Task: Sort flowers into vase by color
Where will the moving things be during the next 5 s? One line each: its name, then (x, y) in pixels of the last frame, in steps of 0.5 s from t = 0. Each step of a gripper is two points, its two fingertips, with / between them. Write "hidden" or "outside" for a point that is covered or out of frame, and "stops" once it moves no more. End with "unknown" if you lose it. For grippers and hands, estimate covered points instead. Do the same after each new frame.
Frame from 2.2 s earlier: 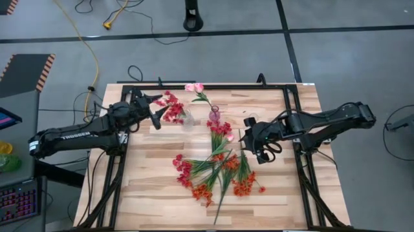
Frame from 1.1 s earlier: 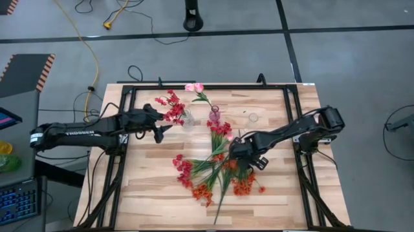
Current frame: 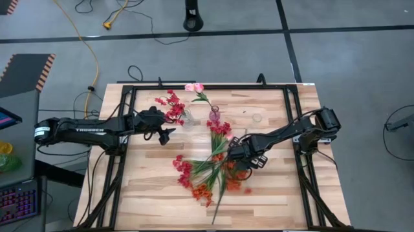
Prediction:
orange flower bunch: (237, 171) (229, 166) (228, 157) (243, 133) (276, 102) (285, 102) (285, 102) (286, 101) (286, 100) (288, 98) (291, 96)
clear glass vase: (255, 123) (274, 124) (283, 124) stops
robot's right gripper: (246, 155)/(244, 154) (246, 159)/(245, 158) (241, 155)/(240, 154) (251, 127)/(251, 125) (275, 113)/(275, 112) (284, 109)/(285, 108) stops

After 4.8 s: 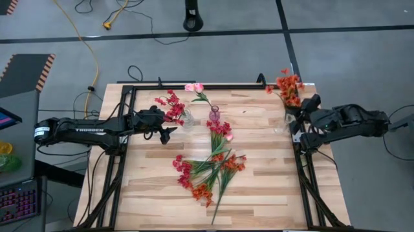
orange flower bunch: (290, 96) (292, 95) (285, 98) (279, 99) (274, 99) (271, 99) (269, 101) (262, 101) stops
clear glass vase: (283, 124) (283, 124) (281, 123) (274, 122) (269, 121) (265, 121) stops
robot's left gripper: (173, 119)/(177, 127) (173, 119)/(177, 127) (173, 119)/(177, 127) (173, 119)/(177, 127) (173, 118)/(177, 127) (173, 119)/(177, 127) (173, 119)/(177, 127) (173, 119)/(177, 127) (173, 119)/(177, 127) (173, 119)/(177, 128) (179, 130)/(182, 139)
robot's right gripper: (286, 108)/(287, 107) (287, 110)/(288, 109) (280, 113)/(281, 113) (273, 113)/(274, 112) (268, 111)/(269, 110) (266, 109)/(267, 109) (264, 111)/(266, 110) (264, 112)/(266, 110) (260, 116)/(267, 112) (267, 121)/(272, 116) (267, 127)/(271, 122)

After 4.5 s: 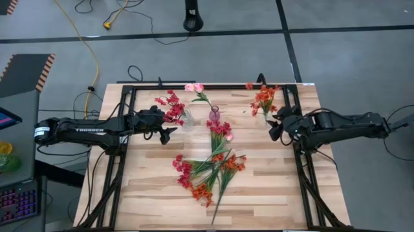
pink tulip: (219, 149) (219, 149) (219, 149) (219, 149) (219, 149) (219, 149) (219, 149) (219, 149) (220, 149) (224, 147) (230, 143)
robot's left gripper: (173, 119)/(177, 128) (179, 130)/(182, 139) (182, 137)/(184, 147) (196, 145)/(198, 156) (216, 150)/(219, 162) (212, 148)/(217, 158) (211, 151)/(215, 159) (210, 152)/(213, 157) (212, 153)/(214, 155) (216, 153)/(216, 153) (223, 147)/(223, 147)

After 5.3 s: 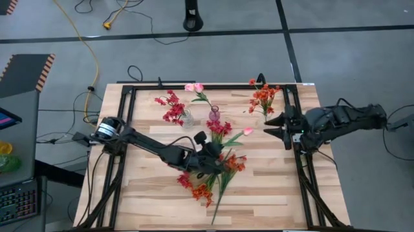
pink tulip: (232, 140) (234, 134) (236, 130) (240, 133) (239, 133) (238, 127) (237, 113) (237, 102) (239, 98) (234, 101) (232, 101)
robot's left gripper: (223, 145)/(223, 145) (220, 137)/(220, 137) (225, 135)/(225, 135) (227, 138)/(227, 138) (226, 136)/(227, 138) (206, 129)/(209, 135) (199, 145)/(201, 150) (204, 153)/(205, 157) stops
robot's right gripper: (263, 131)/(264, 124) (253, 140)/(254, 131) (232, 142)/(233, 132) (227, 141)/(229, 131) (228, 137)/(228, 134) (226, 129)/(227, 127) (227, 111)/(228, 109) (229, 102)/(230, 100) (231, 99)/(232, 98) (226, 103)/(227, 101) (225, 104)/(226, 102)

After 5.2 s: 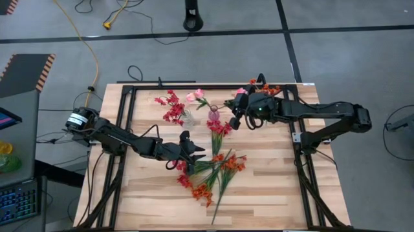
pink tulip: (232, 101) (231, 99) (227, 98) (227, 98) (227, 98) (225, 98) stops
robot's left gripper: (205, 150)/(206, 155) (205, 150)/(206, 155) (205, 150)/(206, 155) (205, 150)/(206, 155) (205, 150)/(206, 155) (205, 150)/(206, 155) (205, 150)/(206, 155) (205, 150)/(206, 155) (205, 150)/(206, 155) (205, 158)/(206, 162) (201, 167)/(201, 172)
robot's right gripper: (224, 104)/(225, 101) (223, 102)/(227, 96) (218, 100)/(223, 93) (217, 102)/(222, 94) (222, 103)/(228, 93) (217, 107)/(222, 97) (220, 114)/(225, 103) (229, 120)/(233, 109) (226, 128)/(229, 116) (222, 148)/(223, 136) (214, 167)/(213, 155)

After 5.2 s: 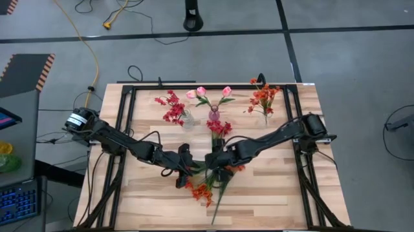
red flower bunch: (193, 169) (193, 169) (193, 169) (192, 167) (191, 160) (192, 146) (193, 145) (191, 143) stops
orange flower bunch: (208, 184) (208, 184) (208, 184) (208, 184) (209, 182) (220, 178) stops
long-stemmed orange flower bunch: (226, 174) (226, 174) (226, 174) (226, 174) (225, 171) (224, 158) (224, 157) stops
robot's left gripper: (200, 168)/(199, 172) (199, 168)/(199, 172) (199, 168)/(199, 172) (197, 166)/(197, 171) (181, 157)/(181, 162) (172, 156)/(173, 160) (175, 152)/(176, 156) (176, 159)/(178, 163) (180, 149)/(183, 157) (193, 153)/(198, 160) (198, 146)/(203, 152)
robot's right gripper: (211, 168)/(211, 156) (207, 170)/(207, 158) (208, 172)/(207, 161) (207, 168)/(206, 164) (204, 162)/(204, 160) (209, 148)/(209, 146) (210, 148)/(210, 146) (208, 147)/(208, 145) (204, 146)/(204, 144) stops

